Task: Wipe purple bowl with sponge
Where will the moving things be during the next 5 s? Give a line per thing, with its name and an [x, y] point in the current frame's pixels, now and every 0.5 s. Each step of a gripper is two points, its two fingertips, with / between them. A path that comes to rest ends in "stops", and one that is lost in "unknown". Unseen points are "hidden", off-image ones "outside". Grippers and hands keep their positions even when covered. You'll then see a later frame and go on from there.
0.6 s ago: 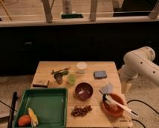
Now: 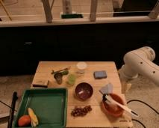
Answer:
robot's right gripper: [123, 93]/[119, 75] [123, 93]/[119, 75] [123, 93]/[119, 75] [120, 92]/[116, 75] [117, 90]/[113, 74] [115, 88]/[112, 72] [113, 87]/[110, 71] [112, 86]/[109, 71] [110, 84]/[107, 70] stops

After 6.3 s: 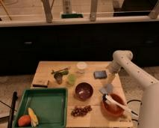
blue sponge: [100, 75] [100, 75] [100, 75] [100, 75] [100, 75] [101, 73] [102, 72] [101, 73] [100, 75] [99, 76] [98, 77]
robot's right gripper: [109, 83]/[106, 71] [107, 84]/[104, 71] [104, 83]/[100, 70] [102, 83]/[97, 70] [102, 82]/[97, 72] [103, 79]/[101, 75] [103, 75]/[103, 74] [105, 75]/[105, 74] [105, 75]/[105, 74] [105, 76]/[104, 75] [104, 78]/[104, 77]

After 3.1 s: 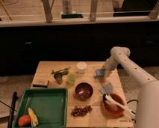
blue sponge: [102, 72] [101, 74] [100, 75] [99, 76] [98, 78] [96, 79] [95, 80] [94, 82] [93, 83] [92, 84] [90, 84]
robot's right gripper: [103, 75]/[103, 74] [105, 75]/[105, 74] [105, 75]/[105, 74] [105, 77]/[104, 76] [104, 78]/[104, 77] [103, 79]/[102, 79] [101, 81]/[101, 80] [100, 83]/[99, 82] [98, 84]/[97, 83] [95, 85]/[94, 84] [93, 85]/[93, 85]

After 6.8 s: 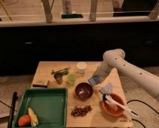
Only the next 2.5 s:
blue sponge: [94, 80] [89, 85] [85, 90] [88, 92] [85, 90] [82, 92]
robot's right gripper: [96, 81]/[96, 80] [91, 82]/[90, 81] [86, 90]/[85, 89] [89, 92]/[88, 92] [87, 88]/[86, 87] [80, 89]/[79, 89]

